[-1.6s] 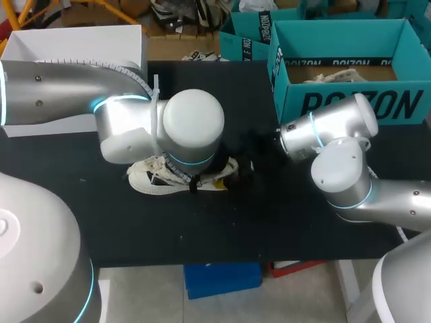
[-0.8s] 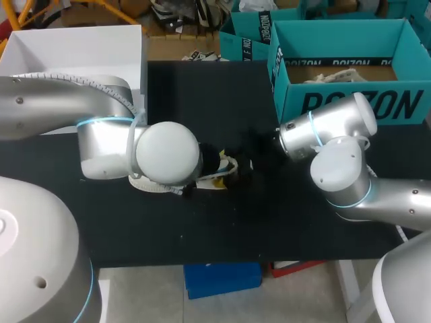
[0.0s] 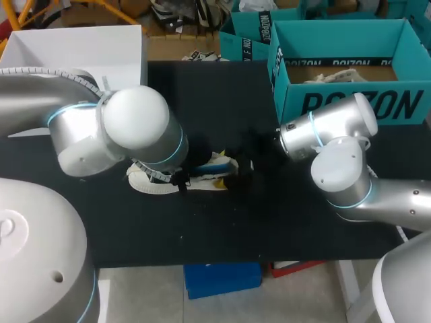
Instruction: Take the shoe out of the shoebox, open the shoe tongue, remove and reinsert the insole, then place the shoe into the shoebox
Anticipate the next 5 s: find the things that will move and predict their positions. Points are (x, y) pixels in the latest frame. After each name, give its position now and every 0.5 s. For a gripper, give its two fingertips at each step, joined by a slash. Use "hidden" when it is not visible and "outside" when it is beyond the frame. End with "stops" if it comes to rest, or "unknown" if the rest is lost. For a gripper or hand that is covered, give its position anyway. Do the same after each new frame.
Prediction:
blue and white insole: (187, 170) (188, 170) (188, 170) (188, 170) (188, 170) hidden (200, 168) (213, 159) (220, 142) (212, 137) (202, 133)
robot's left gripper: (186, 169)/(186, 169) (189, 167)/(189, 167) (197, 161)/(201, 182) (206, 166)/(208, 181) (215, 166)/(217, 178) (220, 174)/(220, 177) (220, 173)/(220, 176) (236, 152)/(236, 155) (240, 121)/(241, 124) (224, 116)/(223, 118) (206, 108)/(206, 109)

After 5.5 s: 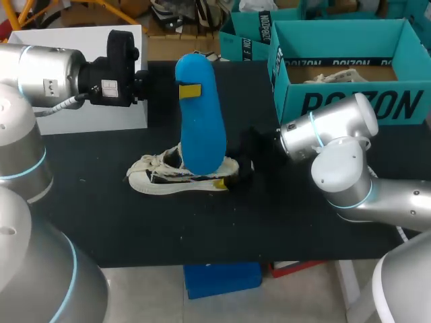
blue and white insole: (201, 116) (202, 110) (202, 106) stops
robot's left gripper: (201, 88)/(201, 89) (201, 76)/(201, 77) stops
robot's right gripper: (213, 185)/(214, 165) (213, 185)/(214, 165) (214, 185)/(216, 165) (226, 180)/(229, 157) (222, 176)/(226, 151) (221, 175)/(223, 149) (219, 176)/(221, 150) (217, 177)/(219, 151) (211, 174)/(214, 147) (219, 174)/(220, 147) (220, 173)/(222, 147)

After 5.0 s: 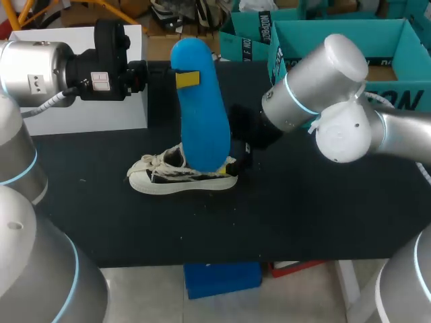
black and white canvas sneaker: (183, 171) (183, 171) (183, 171) (183, 171) (183, 171) (183, 171) (183, 171) (183, 171) (183, 171) (183, 170) (193, 152)
robot's right gripper: (220, 173)/(222, 147) (220, 179)/(223, 153) (220, 184)/(224, 159) (221, 188)/(225, 163) (222, 185)/(226, 160) (216, 174)/(221, 149) (205, 168)/(209, 143) (194, 168)/(197, 143) (189, 167)/(190, 150) (191, 159)/(191, 158) (191, 138)/(192, 137)

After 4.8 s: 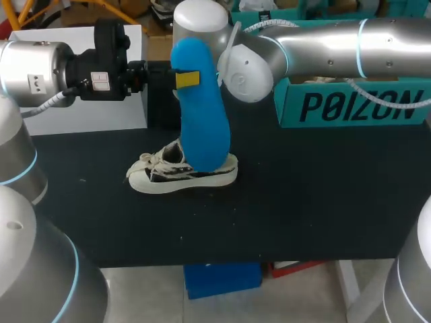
black and white canvas sneaker: (182, 168) (209, 129) (224, 124) (211, 128) (208, 136) (208, 146) (210, 152) stops
robot's right gripper: (189, 156)/(189, 155) (216, 117)/(216, 116) (230, 108)/(231, 108) (223, 117)/(225, 117) (217, 131)/(218, 131) (218, 142)/(220, 142) (221, 153)/(223, 153) (218, 140)/(242, 143) (226, 116)/(259, 126) (237, 117)/(266, 134) (237, 103)/(258, 128)

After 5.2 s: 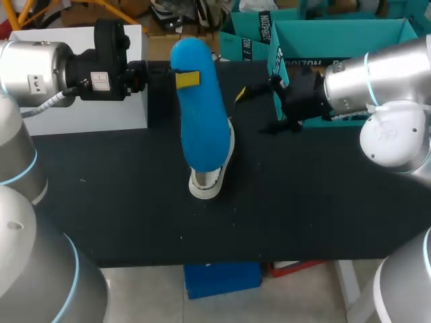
blue and white insole: (202, 106) (204, 106) (206, 111) (205, 121) (203, 121) (203, 122) (203, 122) (203, 121) (203, 126) (202, 141) (202, 156)
robot's left gripper: (199, 75)/(199, 76) (199, 75)/(199, 76) (206, 93)/(206, 96) (207, 117)/(208, 121) (208, 119)/(208, 123) (208, 121)/(208, 125) (207, 121)/(208, 125) (207, 121)/(207, 125) (213, 135)/(214, 139) (206, 155)/(207, 158) (207, 162)/(207, 164)
robot's right gripper: (237, 102)/(254, 127) (239, 102)/(248, 127) (243, 101)/(244, 125) stops

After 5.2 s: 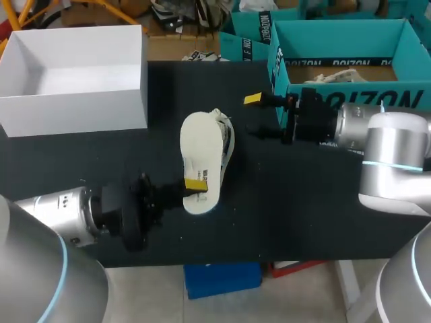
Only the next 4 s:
blue and white insole: (201, 162) (189, 185) (191, 169) (201, 141) (203, 139) (205, 137) stops
robot's left gripper: (206, 186)/(206, 189) (191, 214)/(192, 216) (194, 197)/(194, 198) (205, 168)/(205, 169) (213, 161)/(214, 162) stops
robot's right gripper: (244, 102)/(244, 126) (244, 102)/(244, 126) (244, 102)/(244, 126) (244, 102)/(243, 126) (244, 102)/(244, 126) (244, 102)/(243, 126) (232, 105)/(236, 127) (217, 110)/(220, 130) (205, 117)/(208, 132)

